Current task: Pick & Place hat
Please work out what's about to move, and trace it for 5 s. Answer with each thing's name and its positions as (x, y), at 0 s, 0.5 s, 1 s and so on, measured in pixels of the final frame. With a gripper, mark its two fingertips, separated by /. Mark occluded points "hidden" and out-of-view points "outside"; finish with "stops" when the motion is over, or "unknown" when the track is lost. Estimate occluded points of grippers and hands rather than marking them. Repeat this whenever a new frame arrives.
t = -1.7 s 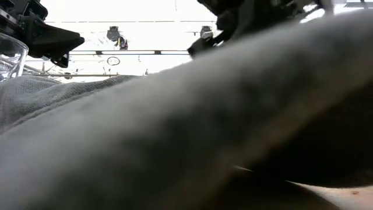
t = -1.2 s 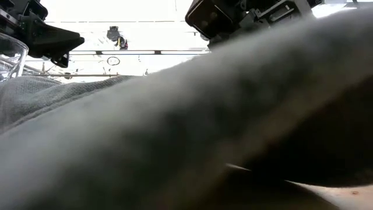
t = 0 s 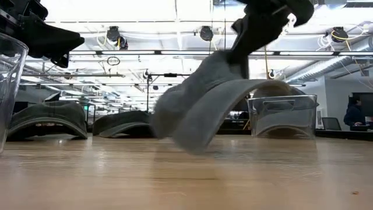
light gray baseball cap: (213, 102) (238, 84) (263, 65) (269, 73) (272, 91) (279, 102) (279, 102) (279, 101) (279, 102) (280, 105) (281, 108)
robot's right gripper: (229, 64)/(229, 64) (256, 39)/(256, 39) (277, 35)/(277, 35) (279, 51)/(279, 51) (281, 67)/(281, 67) (287, 84)/(287, 84) (286, 86)/(289, 84) (277, 70)/(289, 65) (259, 31)/(268, 30) (263, 84)/(263, 84) (281, 112)/(281, 112)

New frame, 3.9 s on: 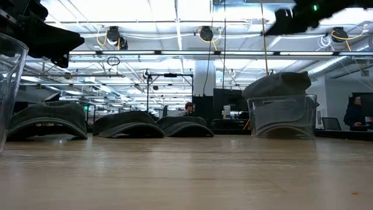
light gray baseball cap: (279, 101) (280, 104) (281, 107) (282, 110) (287, 108) stops
gray baseball cap: (283, 114) (284, 115) (284, 116) (284, 116) (291, 116) stops
clear plastic bin: (283, 117) (283, 117) (284, 117) (284, 117) (292, 117) stops
robot's left gripper: (83, 41)/(79, 37) (83, 41)/(79, 37) (83, 41)/(79, 37) (83, 41)/(79, 37) (83, 41)/(79, 37) (83, 41)/(79, 37) (83, 41)/(79, 37) (83, 41)/(79, 37) (83, 41)/(79, 37) (84, 40)/(79, 37) (82, 24)/(78, 19)
robot's right gripper: (265, 36)/(275, 36) (263, 76)/(263, 76) (278, 106)/(278, 106) (293, 128)/(293, 128) (282, 104)/(282, 104) (265, 68)/(265, 68) (276, 40)/(276, 40) (275, 57)/(275, 57) (279, 55)/(279, 55) stops

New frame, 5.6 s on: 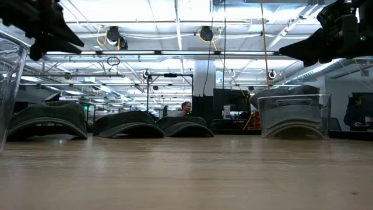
dark green baseball cap: (47, 121) (47, 121) (49, 120) (51, 118) (54, 116) (58, 69) (46, 31) (24, 20) (2, 10) hidden hidden
robot's left gripper: (82, 54)/(85, 47) (50, 92)/(58, 94) (51, 101)/(58, 102) (40, 113)/(48, 112) (49, 108)/(50, 107) (66, 50)/(66, 49) outside outside outside outside outside

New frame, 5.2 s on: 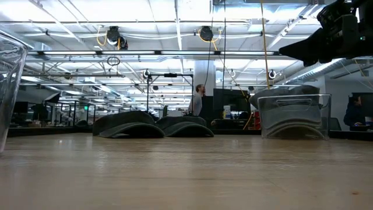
dark green baseball cap: hidden (7, 28) (10, 32) (10, 32) (10, 32) (8, 37) (4, 59) (1, 85) (1, 85) (1, 85) hidden

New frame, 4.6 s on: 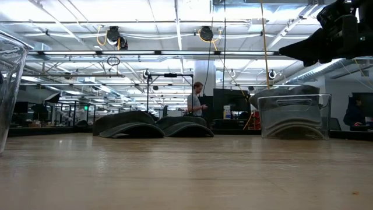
clear plastic bin: (9, 92) (9, 92) (9, 92) (9, 92) (10, 92) (12, 92) (13, 92) (14, 92) (15, 92) (16, 89) (16, 88)
robot's left gripper: outside outside outside outside outside outside outside (88, 62)/(92, 60) (119, 104)/(128, 99) (125, 113)/(132, 107) (119, 115)/(124, 112)

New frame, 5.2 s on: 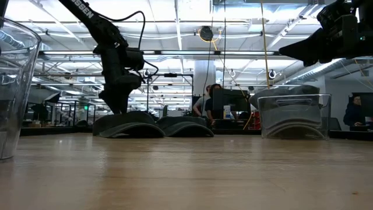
dark green baseball cap: (128, 125) (130, 122) (132, 105) (114, 70) (70, 38) (37, 15) (30, 14) (28, 22) (15, 46) (3, 76) (3, 76)
robot's left gripper: (118, 116)/(123, 113) (120, 115)/(120, 115) (134, 83)/(134, 83) (110, 25)/(110, 25) outside outside outside outside outside outside outside

